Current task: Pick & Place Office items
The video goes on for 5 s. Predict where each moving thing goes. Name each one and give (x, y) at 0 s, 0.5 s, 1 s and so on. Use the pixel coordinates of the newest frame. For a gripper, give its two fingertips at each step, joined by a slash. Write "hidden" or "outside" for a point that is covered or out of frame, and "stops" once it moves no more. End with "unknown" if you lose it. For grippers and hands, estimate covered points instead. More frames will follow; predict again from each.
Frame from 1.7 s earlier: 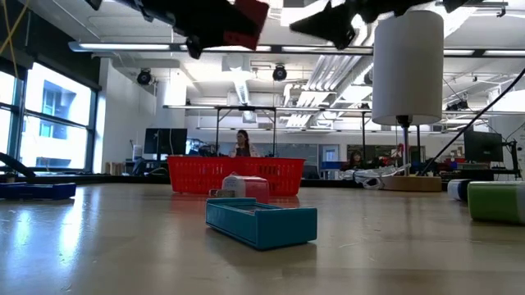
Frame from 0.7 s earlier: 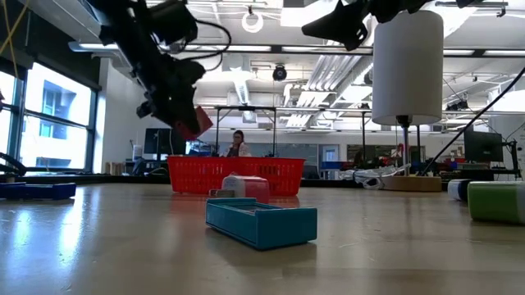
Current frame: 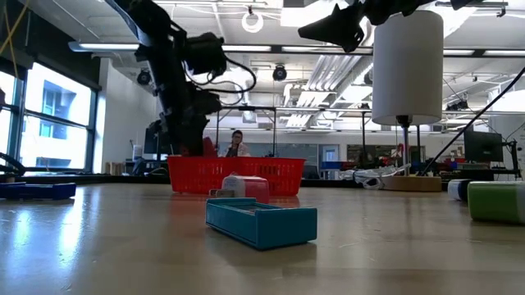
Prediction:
robot's left gripper: (191, 160)/(196, 159) (194, 167)/(201, 165) (194, 167)/(203, 165) (205, 158)/(213, 156) (192, 150)/(199, 149) (172, 130)/(178, 131) (168, 120)/(174, 121) (168, 117)/(173, 117) (172, 107)/(175, 107) (171, 102)/(173, 101) (172, 102)/(173, 101)
robot's right gripper: outside/(298, 33) outside/(298, 33) outside/(298, 33) outside/(299, 35) (328, 11)/(309, 48) (346, 8)/(332, 49) (404, 79)/(409, 111) (438, 134)/(469, 138) (441, 160)/(477, 157) (444, 186)/(483, 177) (438, 196)/(473, 187)

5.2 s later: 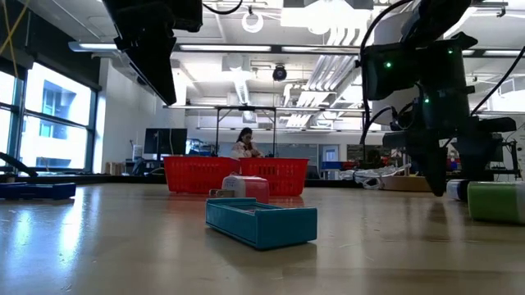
white and black charger plug: (463, 190) (463, 190) (437, 189) (394, 166) (333, 125) (311, 98) (303, 84) (295, 71) (288, 61) (285, 57) (281, 52)
robot's left gripper: (171, 102)/(173, 101) (171, 102)/(174, 101) (171, 102)/(174, 101) (180, 98)/(182, 98) (222, 76)/(224, 75) (257, 102)/(260, 106) (275, 115)/(280, 120) (264, 91)/(265, 90) (265, 92)/(265, 84) (277, 77)/(276, 65) (288, 62)/(288, 48)
robot's right gripper: (442, 195)/(472, 189) (450, 195)/(467, 191) (430, 204)/(439, 201) (379, 168)/(386, 168) (320, 121)/(324, 125) (301, 91)/(303, 97) (292, 77)/(295, 83) (286, 65)/(288, 70) (280, 50)/(281, 56) (276, 41)/(278, 48) (276, 39)/(277, 46)

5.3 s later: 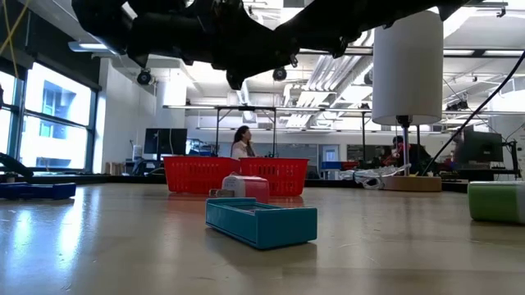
white and black charger plug: (279, 49) (278, 43) (277, 42) (277, 49) (269, 48) (258, 43) (258, 44) (259, 50) (258, 52) (257, 54) (256, 57)
robot's left gripper: (289, 57)/(289, 42) (290, 47)/(290, 33) (290, 46)/(290, 36) (286, 58)/(288, 52) (263, 53)/(268, 57) (261, 49)/(265, 54) (260, 50)/(264, 55) (262, 53)/(266, 58) (262, 53)/(267, 57) (261, 59)/(265, 64) (260, 58)/(264, 66)
robot's right gripper: (275, 38)/(277, 44) (274, 32)/(276, 39) (273, 28)/(275, 39) (305, 23)/(307, 40) (314, 49)/(323, 72) (275, 44)/(281, 74) (271, 32)/(276, 64) (264, 35)/(269, 69) (259, 19)/(262, 56) (254, 44)/(256, 69) (254, 48)/(256, 66)

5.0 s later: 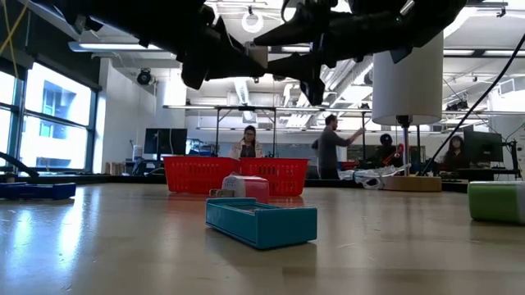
white and black charger plug: (256, 57) (257, 72) (268, 65) (275, 60) (276, 60) (276, 55) (271, 32) (270, 28) (269, 29) (255, 54) (232, 94)
robot's left gripper: (260, 58)/(264, 66) (255, 28)/(259, 33) (239, 18)/(238, 4) (243, 89)/(244, 71) (259, 83)/(259, 51) (266, 77)/(272, 38) (276, 43)/outside (277, 41)/outside (277, 37)/(278, 10) (276, 40)/(278, 22) (236, 104)/(242, 99)
robot's right gripper: (254, 48)/(256, 66) (255, 67)/(258, 81) (267, 59)/(272, 67) (272, 48)/(277, 55) (273, 52)/(278, 58) (274, 48)/(278, 53) (269, 22)/(272, 26) (268, 23)/(271, 24) (267, 24)/(270, 23) (269, 26)/(273, 24) (289, 40)/(290, 33)

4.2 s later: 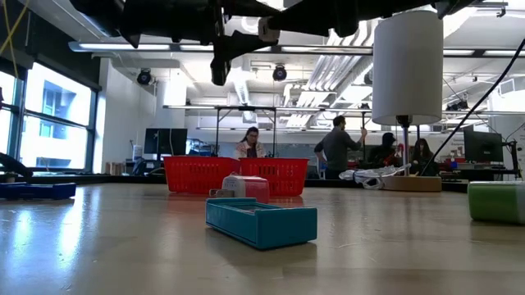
white and black charger plug: (269, 29) (246, 70) (223, 110) (199, 150) hidden hidden hidden hidden hidden hidden hidden
robot's left gripper: (277, 37)/(278, 17) (265, 66)/(268, 52) (217, 125)/(223, 123) (202, 143)/(209, 142) (204, 149)/(211, 149) (208, 160)/(215, 160) (209, 159)/(217, 160) (212, 156)/(220, 156) (216, 127)/(222, 126) (209, 116)/(214, 114) (189, 106)/(187, 106)
robot's right gripper: (267, 26)/(270, 24) (277, 27)/(283, 21) (291, 46)/(291, 41) (294, 48)/(291, 44) (289, 50)/(283, 52) (289, 49)/(283, 52) (290, 49)/(283, 52) (290, 50)/(283, 53) (290, 51)/(284, 54) (290, 47)/(283, 51) (288, 42)/(281, 47)

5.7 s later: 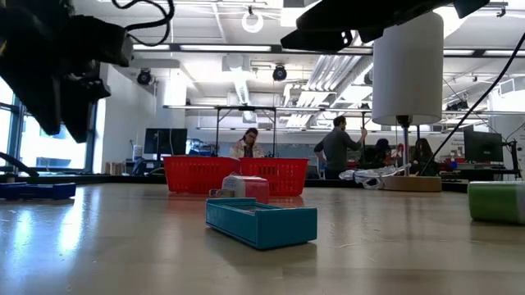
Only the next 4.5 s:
dark blue stapler: (34, 191) (34, 191) (34, 191) (34, 191) (34, 191) (34, 191) (34, 190) (69, 179) (157, 122) (213, 82)
robot's left gripper: (82, 138)/(56, 130) (65, 157)/(37, 158) (44, 171)/(11, 176) (47, 172)/(15, 177) (46, 179)/(15, 185) (42, 186)/(10, 194) (25, 201)/outside (32, 196)/(20, 201) (160, 127)/(154, 125) (209, 79)/(212, 83)
robot's right gripper: (294, 26)/(281, 45) (293, 27)/(281, 45) (287, 12)/(277, 33) (284, 17)/(275, 36) (285, 20)/(276, 39) (285, 20)/(276, 39) (287, 26)/(277, 43) (287, 28)/(278, 46) (276, 22)/(270, 45) (264, 40)/(275, 74)

